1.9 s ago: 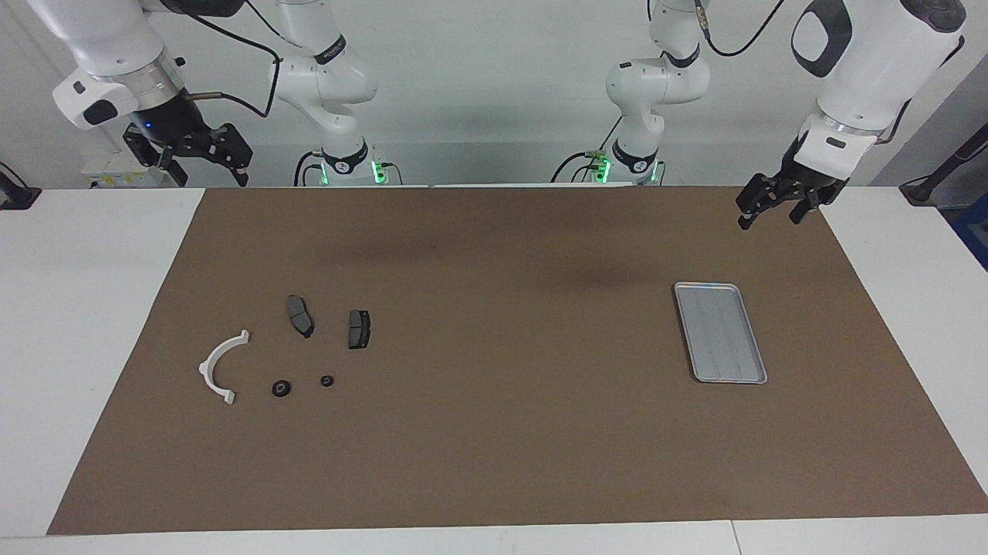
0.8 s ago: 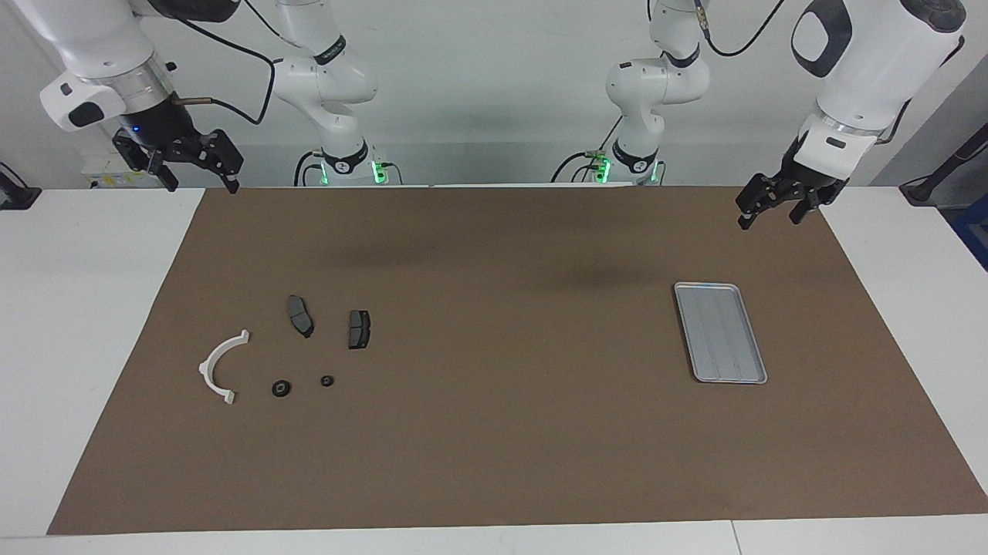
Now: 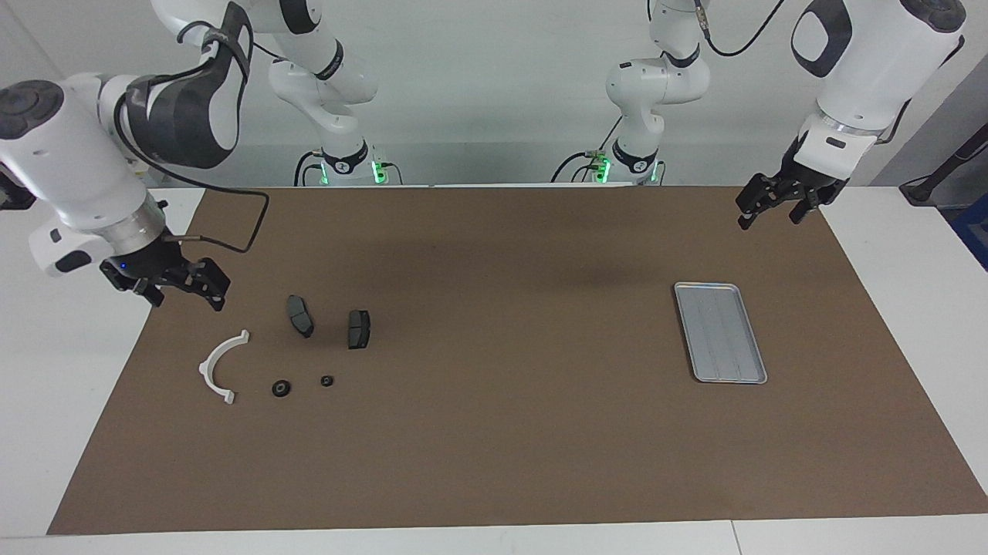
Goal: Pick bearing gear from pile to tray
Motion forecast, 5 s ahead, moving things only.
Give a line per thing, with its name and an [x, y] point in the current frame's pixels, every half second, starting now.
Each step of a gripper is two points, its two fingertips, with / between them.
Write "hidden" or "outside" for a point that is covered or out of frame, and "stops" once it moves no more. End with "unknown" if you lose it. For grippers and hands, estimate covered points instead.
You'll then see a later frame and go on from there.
larger black bearing gear: [281, 388] [281, 388] [281, 388] [281, 388] [281, 388] [281, 388] [281, 388] [281, 388] [281, 388] [274, 390] [298, 369]
robot's right gripper: [160, 303]/[218, 307] [191, 383]/[244, 386] [219, 403]/[270, 404] [235, 403]/[283, 403] [245, 396]/[292, 396] [251, 392]/[297, 392] [253, 391]/[299, 391] [259, 391]/[295, 391] [269, 392]/[286, 392] [268, 393]/[285, 393] [273, 368]/[293, 368]

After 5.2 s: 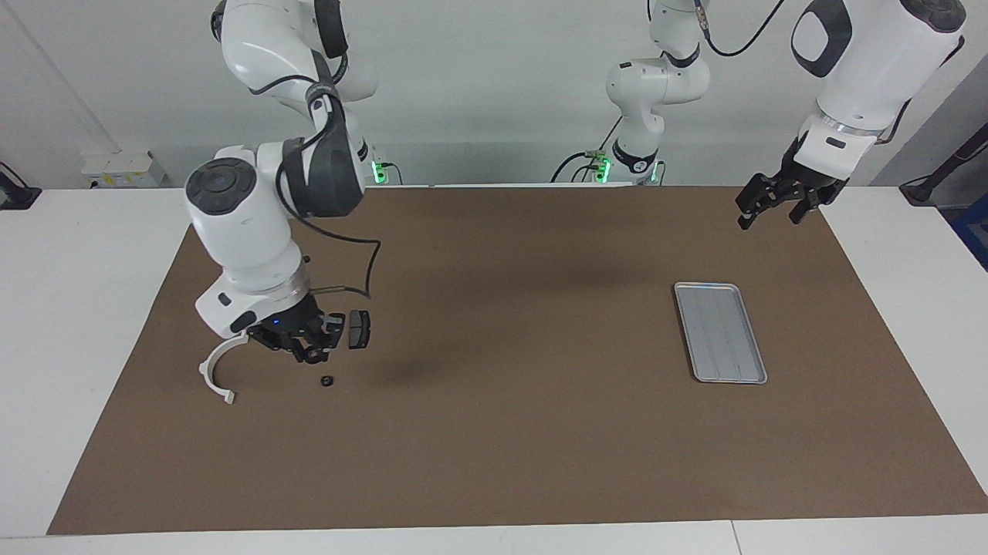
larger black bearing gear: [313, 356] [425, 323] [490, 312] [501, 321] [498, 332] [504, 335] stops
robot's left gripper: [747, 225]/[794, 219] [746, 225]/[794, 219] [724, 224]/[773, 221] [706, 229]/[750, 221] [685, 239]/[725, 227] [687, 243]/[725, 229] [685, 262]/[720, 246] [678, 282]/[713, 265] [655, 300]/[691, 282] [605, 335]/[640, 314] [533, 342]/[569, 321]
robot's right gripper: [306, 357]/[327, 356] [412, 332]/[433, 329] [491, 312]/[509, 307] [497, 332]/[513, 327] [492, 338]/[507, 334] [497, 340]/[511, 335] [500, 341]/[514, 336] [494, 343]/[523, 333] [480, 331]/[523, 318] [315, 304]/[373, 301] [230, 332]/[286, 333]

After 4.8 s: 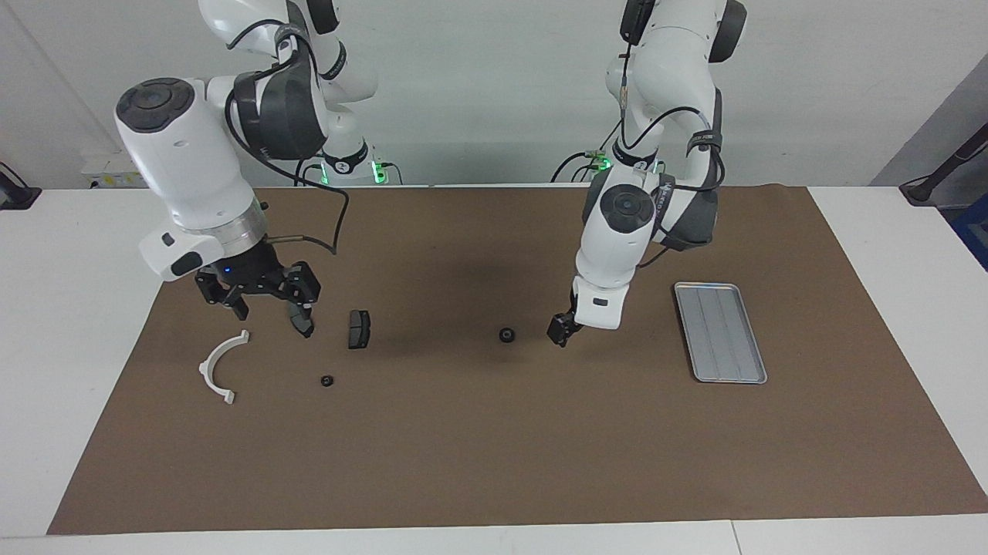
larger black bearing gear: [506, 335] [506, 335] [506, 335] [506, 335] [506, 335] [506, 335] [507, 335] [513, 335] [565, 332] [635, 320] [699, 311]
robot's left gripper: [564, 344]/[599, 322] [514, 344]/[549, 324] [494, 349]/[529, 330] [495, 351]/[530, 332] [492, 348]/[524, 331] [497, 347]/[519, 336] [499, 344]/[512, 337] [511, 340]/[523, 332] [579, 340]/[591, 331] [673, 315]/[687, 309] [701, 318]/[715, 314]
robot's right gripper: [247, 316]/[305, 315] [236, 354]/[291, 356] [273, 371]/[321, 371] [286, 371]/[329, 371] [294, 377]/[336, 377] [298, 384]/[339, 384] [302, 388]/[342, 387] [311, 388]/[343, 388] [312, 392]/[341, 391] [324, 393]/[325, 393] [329, 391]/[329, 391]

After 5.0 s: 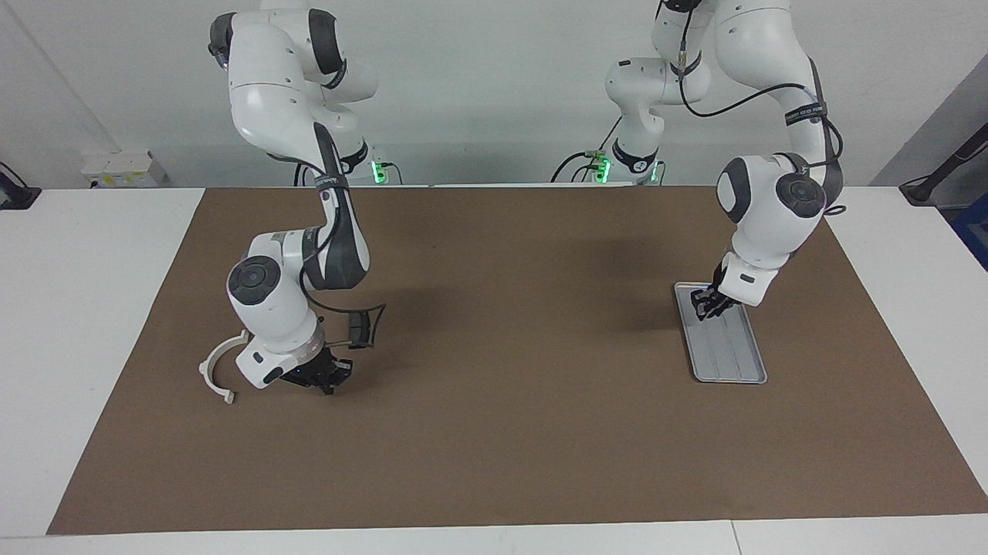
smaller black bearing gear: [327, 381] [327, 381] [327, 381] [327, 381] [327, 381] [327, 381] [327, 381] [339, 357] [375, 340] [452, 331] [506, 333]
robot's left gripper: [702, 319]/[716, 315] [709, 315]/[722, 311] [704, 316]/[717, 312] [701, 316]/[714, 313] [700, 315]/[713, 312] [697, 316]/[716, 311] [705, 319]/[738, 310] [706, 323]/[739, 312] [687, 325]/[721, 311] [684, 328]/[717, 313] [679, 328]/[713, 313]
robot's right gripper: [329, 392]/[329, 391] [309, 392]/[339, 390] [308, 390]/[345, 388] [313, 386]/[347, 384] [315, 385]/[347, 383] [323, 384]/[336, 383] [325, 384]/[336, 383] [332, 368]/[344, 366] [416, 329]/[429, 326] [478, 314]/[490, 311] [505, 338]/[515, 334]

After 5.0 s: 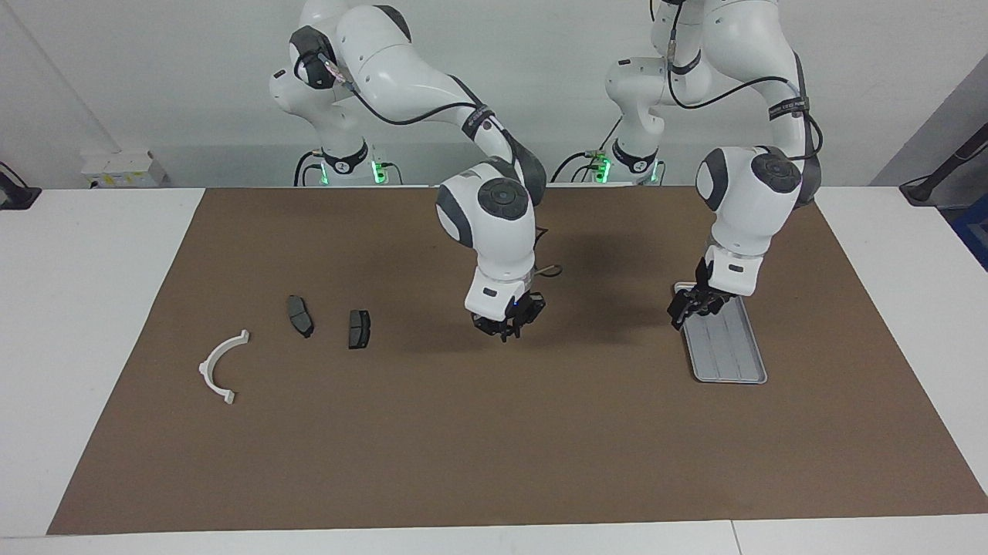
robot's left gripper: [679, 328]/[713, 313] [662, 329]/[696, 314] [649, 328]/[682, 311] [637, 330]/[671, 314] [631, 351]/[664, 332] [583, 364]/[616, 342] [513, 367]/[549, 346] [497, 364]/[530, 345] [492, 365]/[522, 348] [487, 359]/[516, 344] [486, 356]/[510, 344]
robot's right gripper: [504, 339]/[515, 336] [498, 350]/[508, 347] [496, 352]/[506, 349] [493, 355]/[511, 349] [485, 347]/[524, 337] [383, 329]/[435, 323] [271, 310]/[329, 308] [223, 305]/[280, 306] [185, 267]/[243, 271] [170, 211]/[230, 214] [193, 201]/[249, 204]

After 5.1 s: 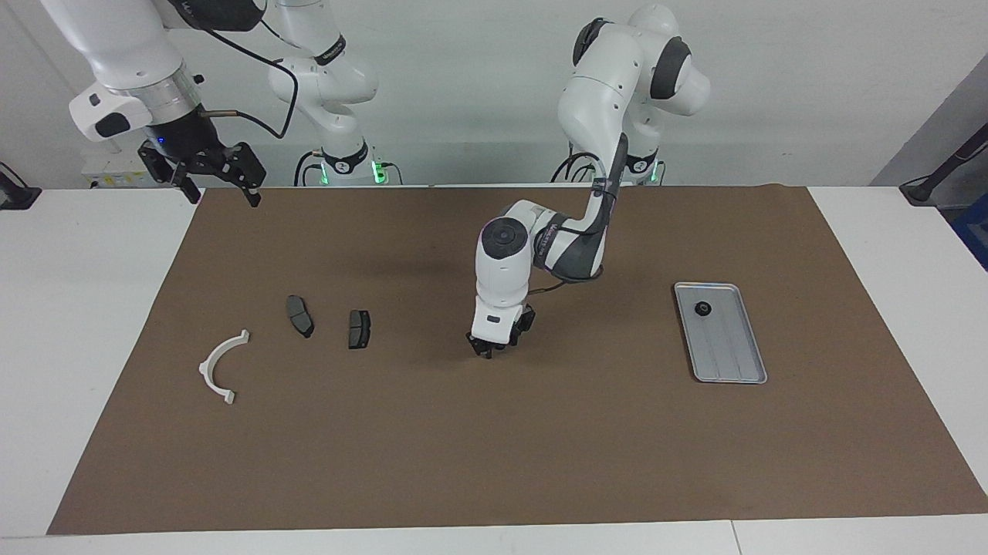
smaller black bearing gear: [500, 344] [500, 344] [530, 344] [617, 341] [681, 339] [716, 343] [729, 344] stops
robot's left gripper: [487, 357]/[510, 344] [496, 352]/[507, 346] [526, 349]/[534, 343] [620, 348]/[629, 342] [710, 349]/[720, 344] [729, 350]/[738, 346] [728, 351]/[736, 348] [726, 351]/[751, 340] [748, 281]/[784, 267] [770, 202]/[810, 189] [765, 209]/[808, 199]

